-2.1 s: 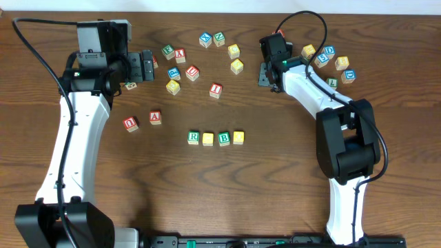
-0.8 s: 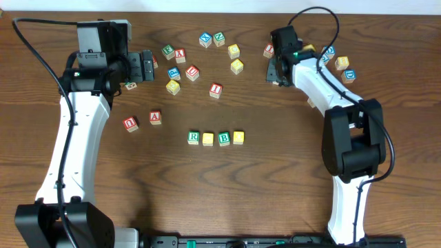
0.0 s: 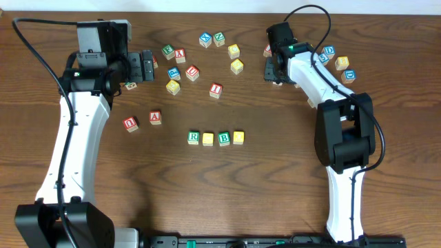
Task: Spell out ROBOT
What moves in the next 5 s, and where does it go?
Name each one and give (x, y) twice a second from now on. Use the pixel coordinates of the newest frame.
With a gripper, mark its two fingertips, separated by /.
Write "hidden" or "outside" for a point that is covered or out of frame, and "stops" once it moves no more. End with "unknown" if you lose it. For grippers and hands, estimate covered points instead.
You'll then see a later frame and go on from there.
robot's right gripper: (273, 74)/(287, 76) (275, 77)/(286, 78) (276, 78)/(285, 80) (277, 78)/(284, 79) (278, 78)/(283, 79) (278, 77)/(283, 79) (277, 77)/(284, 79) (277, 77)/(284, 79) (277, 75)/(283, 76) (281, 64)/(287, 64) (269, 56)/(276, 56)

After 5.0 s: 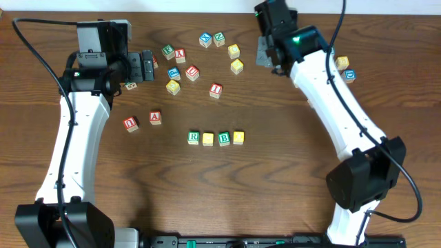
robot's right gripper: (271, 54)/(278, 55) (248, 81)/(255, 80) (247, 89)/(253, 89) (247, 95)/(254, 95) (252, 104)/(259, 103) (257, 130)/(263, 130) (250, 139)/(258, 140) (252, 137)/(261, 138) (252, 140)/(261, 141) (249, 139)/(262, 140) (247, 139)/(263, 140)

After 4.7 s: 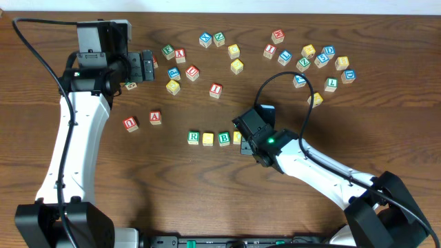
robot's right gripper: (247, 139)/(263, 140) (247, 140)/(263, 140) (242, 130)/(262, 129) (241, 136)/(260, 125) (248, 158)/(263, 141) (248, 172)/(256, 144) (254, 169)/(257, 142) (256, 168)/(259, 150) (254, 167)/(257, 147) (254, 156)/(256, 134) (256, 156)/(257, 126)

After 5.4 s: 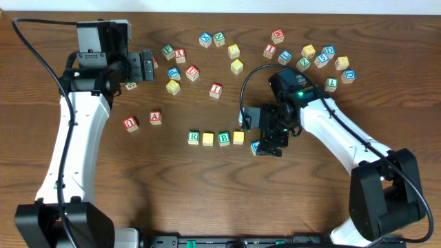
robot's right gripper: (258, 153)/(261, 123) (256, 146)/(261, 118) (259, 149)/(261, 119) (262, 149)/(263, 119) (262, 149)/(260, 126) (261, 151)/(258, 134) (262, 157)/(258, 138) (261, 158)/(256, 138) (261, 159)/(256, 141) stops

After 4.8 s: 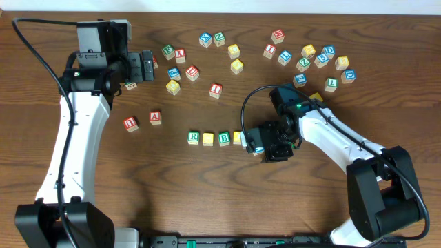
robot's right gripper: (263, 161)/(258, 142) (262, 162)/(259, 142) (260, 158)/(258, 146) (260, 158)/(258, 145) (259, 157)/(257, 146) (258, 157)/(256, 145) (258, 159)/(257, 146) (257, 155)/(256, 150) (256, 152)/(255, 146) (253, 147)/(254, 140) (252, 142)/(254, 136)

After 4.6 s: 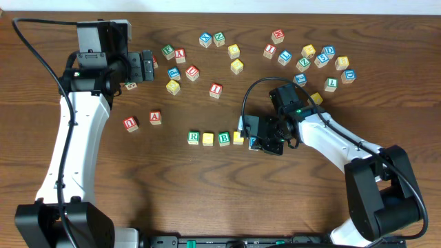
blue T letter block: (254, 144) (254, 141) (254, 138) (254, 135) (254, 133) (255, 132) hidden hidden hidden hidden (256, 131)
robot's right gripper: (253, 146)/(254, 140) (252, 141)/(253, 134) (251, 137)/(253, 132) (253, 136)/(255, 132) (252, 132)/(255, 128) (252, 132)/(257, 127) (244, 141)/(264, 121) (244, 141)/(264, 121) (246, 143)/(265, 123) (243, 127)/(265, 105) (249, 110)/(265, 93)

